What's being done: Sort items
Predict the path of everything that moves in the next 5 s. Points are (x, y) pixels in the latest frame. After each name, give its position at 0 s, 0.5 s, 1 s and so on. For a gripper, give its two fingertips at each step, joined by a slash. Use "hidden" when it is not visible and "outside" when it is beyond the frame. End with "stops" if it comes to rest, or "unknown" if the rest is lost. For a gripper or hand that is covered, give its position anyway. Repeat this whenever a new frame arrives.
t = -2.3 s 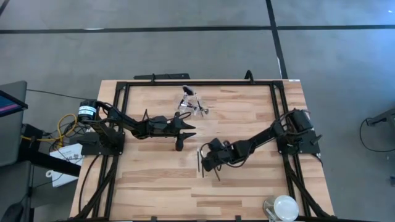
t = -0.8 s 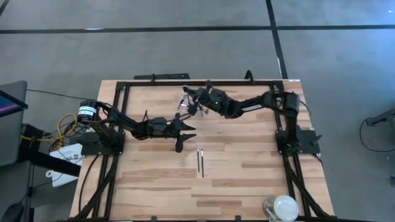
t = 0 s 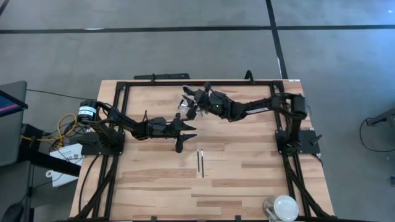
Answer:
robot's left gripper: (196, 129)/(197, 134) (196, 129)/(197, 134) (196, 129)/(197, 134) (196, 129)/(197, 134) (196, 129)/(197, 134) (196, 129)/(197, 134) (196, 129)/(197, 134) (196, 128)/(197, 133) (192, 152)/(191, 157) (189, 150)/(190, 154) (189, 149)/(190, 154)
robot's right gripper: (182, 96)/(184, 93) (184, 110)/(186, 106) (185, 118)/(187, 114) (187, 120)/(189, 116) (187, 120)/(189, 116) (187, 120)/(189, 116) (190, 123)/(191, 119) (195, 137)/(197, 131) (199, 152)/(202, 146) (201, 155)/(204, 151) (203, 151)/(203, 151)

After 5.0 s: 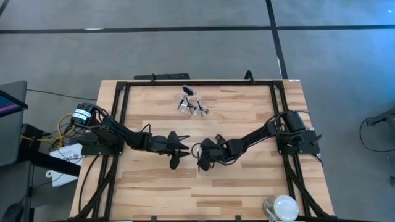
black makeup brush with silver ferrule: hidden (198, 136) (186, 109) (181, 101) (182, 102) stops
robot's left gripper: (189, 149)/(190, 154) (189, 144)/(190, 148) (189, 144)/(190, 148) (189, 144)/(190, 148) (189, 144)/(190, 148) (189, 144)/(190, 148) (196, 147)/(198, 151) (196, 145)/(198, 149) stops
robot's right gripper: (203, 151)/(203, 151) (203, 123)/(203, 123) (182, 101)/(182, 101) (177, 91)/(177, 91) (174, 95)/(174, 94) (172, 97)/(173, 94) (198, 109)/(200, 105) (202, 122)/(203, 118) stops

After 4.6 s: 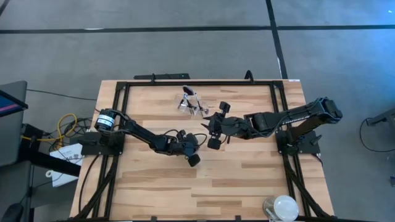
thin fine-tipped makeup brush: (193, 155) (192, 155) (189, 152) (186, 148) (178, 141) (170, 130) (165, 123) (165, 122) (167, 119) (175, 106) (183, 95)
robot's left gripper: (197, 146)/(197, 147) (195, 147)/(196, 149) (188, 150)/(189, 153) (188, 151)/(188, 151) (176, 136)/(176, 137) (166, 122)/(166, 123) (166, 123)/(166, 123) (166, 123)/(166, 123) (167, 123)/(167, 124) (167, 116)/(170, 120) (170, 122)/(173, 126)
robot's right gripper: (202, 124)/(203, 119) (204, 124)/(205, 120) (204, 125)/(205, 120) (201, 131)/(202, 127) (191, 127)/(193, 122) (184, 121)/(183, 116) (171, 123)/(170, 118) (166, 122)/(166, 119) (166, 120)/(166, 120) (177, 95)/(178, 95) (180, 91)/(180, 90)

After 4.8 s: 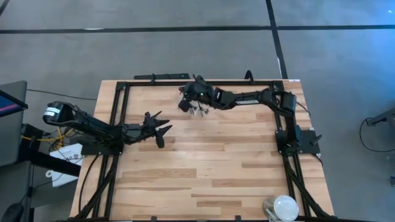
robot's left gripper: (170, 121)/(172, 125) (170, 122)/(173, 126) (167, 118)/(168, 120) (149, 116)/(149, 116) (151, 125)/(151, 125) (153, 128)/(153, 128) stops
robot's right gripper: (178, 90)/(179, 90) (179, 93)/(180, 91) (186, 95)/(188, 91) (217, 111)/(217, 109) (238, 122)/(238, 122) (241, 127)/(241, 127) (250, 131)/(250, 131) (248, 134)/(248, 134) stops

